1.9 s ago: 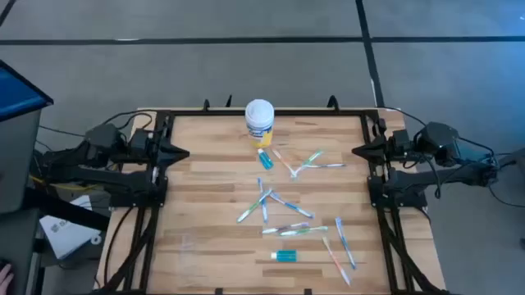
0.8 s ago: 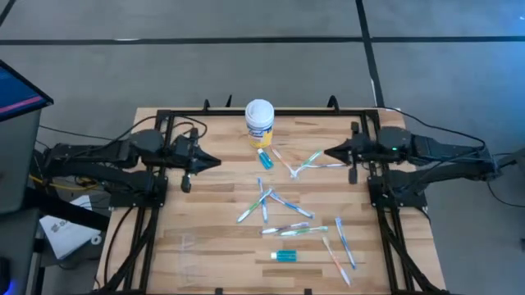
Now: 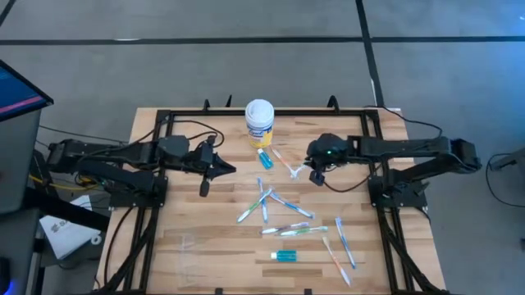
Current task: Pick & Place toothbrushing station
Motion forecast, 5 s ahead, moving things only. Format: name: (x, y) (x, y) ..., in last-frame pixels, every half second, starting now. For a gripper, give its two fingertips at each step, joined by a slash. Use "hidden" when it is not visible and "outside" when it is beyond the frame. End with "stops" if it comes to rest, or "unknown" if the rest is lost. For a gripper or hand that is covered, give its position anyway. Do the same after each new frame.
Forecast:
robot's left gripper: (236, 169)/(236, 170) (237, 169)/(237, 170) (237, 169)/(237, 170) (237, 169)/(237, 170) (237, 169)/(237, 170) (237, 169)/(237, 170) (238, 168)/(238, 169) (255, 173)/(255, 174) (267, 169)/(267, 175) (273, 166)/(274, 176) (273, 165)/(274, 174)
robot's right gripper: (304, 164)/(305, 160) (299, 178)/(302, 168) (296, 181)/(299, 171) (295, 180)/(298, 172) (297, 177)/(297, 177) (293, 178)/(293, 178) (282, 173)/(282, 173) (277, 169)/(277, 169) stops

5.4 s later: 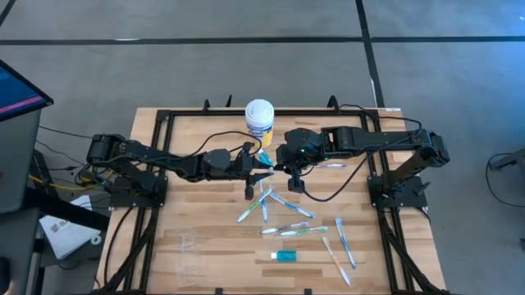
orange wrapped toothbrush: (274, 172) (259, 182) (245, 192) (224, 213) (195, 249) (190, 263) (192, 271) (194, 276) (195, 277) stops
robot's left gripper: (273, 168)/(274, 172) (273, 171)/(273, 172) (256, 173)/(256, 174) (227, 209)/(227, 210) (200, 249)/(200, 249) (188, 269)/(187, 270) (196, 275)/(195, 276) (197, 275)/(196, 277) (197, 276)/(191, 282) (198, 274)/(190, 283) (223, 235)/(220, 243)

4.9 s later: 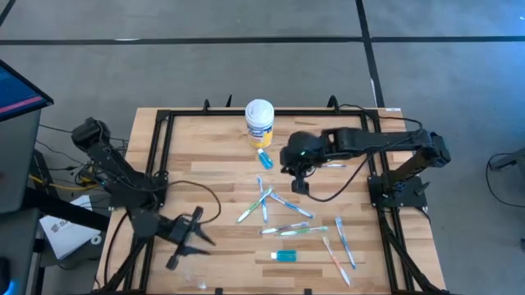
green wrapped toothbrush: hidden (307, 163) (307, 163) (307, 163) hidden hidden hidden hidden hidden (269, 166) (262, 169)
purple wrapped toothbrush: (325, 166) (325, 166) (325, 166) (325, 166) (325, 166) (325, 166) (325, 167) (327, 172) (323, 177) (319, 182) (319, 182)
robot's left gripper: (217, 243)/(214, 251) (238, 204)/(237, 211) (242, 188)/(242, 194) stops
robot's right gripper: (282, 172)/(282, 172) (293, 172)/(293, 172) (301, 168)/(301, 167) (300, 173)/(299, 169) (301, 174)/(300, 170) (300, 169)/(299, 165) (300, 170)/(298, 166) (298, 169)/(298, 168) (285, 162)/(285, 162) (263, 163)/(263, 163) (248, 159)/(248, 159)

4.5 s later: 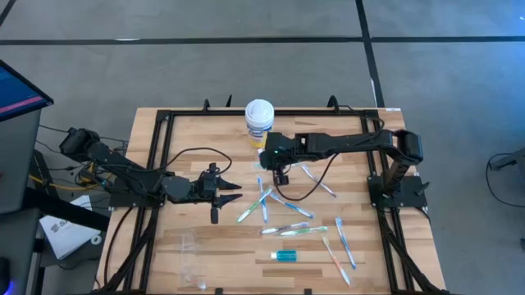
green wrapped toothbrush: (269, 166) (262, 169) (255, 172) (248, 175) (247, 177) (246, 177) stops
robot's left gripper: (242, 188)/(242, 194) (242, 188)/(242, 194) (241, 184)/(242, 190) (242, 181)/(243, 188) (239, 174)/(240, 181) (238, 171)/(239, 178) (241, 167)/(241, 174) (244, 169)/(244, 176) (245, 168)/(246, 175) (246, 172)/(246, 174) (246, 176)/(246, 177)
robot's right gripper: (263, 163)/(263, 163) (248, 159)/(248, 159) (244, 160)/(244, 160) (239, 170)/(239, 170) (238, 173)/(238, 173) stops

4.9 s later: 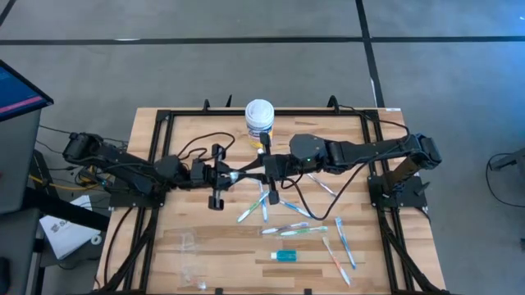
green wrapped toothbrush: (246, 178) (231, 187) (216, 200) (200, 228) (183, 252) (182, 264) (181, 275) (184, 277) (186, 278) (188, 277) (190, 274)
robot's left gripper: (246, 175)/(246, 176) (236, 182)/(236, 183) (220, 198)/(219, 199) (203, 230)/(203, 231) (184, 256)/(183, 257) (189, 267)/(187, 269) (185, 276)/(183, 277) (190, 278)/(187, 280) (190, 279)/(188, 281) (195, 270)/(193, 272) (195, 271)/(193, 272)
robot's right gripper: (237, 173)/(237, 171) (239, 178)/(238, 171) (242, 183)/(241, 175) stops

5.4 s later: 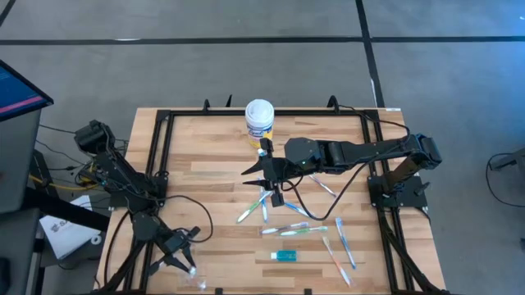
purple wrapped toothbrush: (319, 182) (319, 182) (319, 182) (319, 182) (319, 182) (319, 182) (319, 182) (320, 182) (320, 181) (317, 180) (299, 176)
robot's left gripper: (195, 270)/(191, 274) (193, 272)/(185, 280) (197, 267)/(189, 276) (224, 230)/(221, 238) (236, 211)/(234, 218) (239, 200)/(238, 207) stops
robot's right gripper: (243, 183)/(242, 176) (243, 183)/(242, 176) (244, 183)/(243, 176) (263, 185)/(262, 178) (284, 185)/(285, 179) (300, 176)/(302, 171) (308, 175)/(310, 171) (307, 176)/(309, 172) (308, 177)/(311, 173) (307, 173)/(307, 173) (291, 171)/(291, 171)

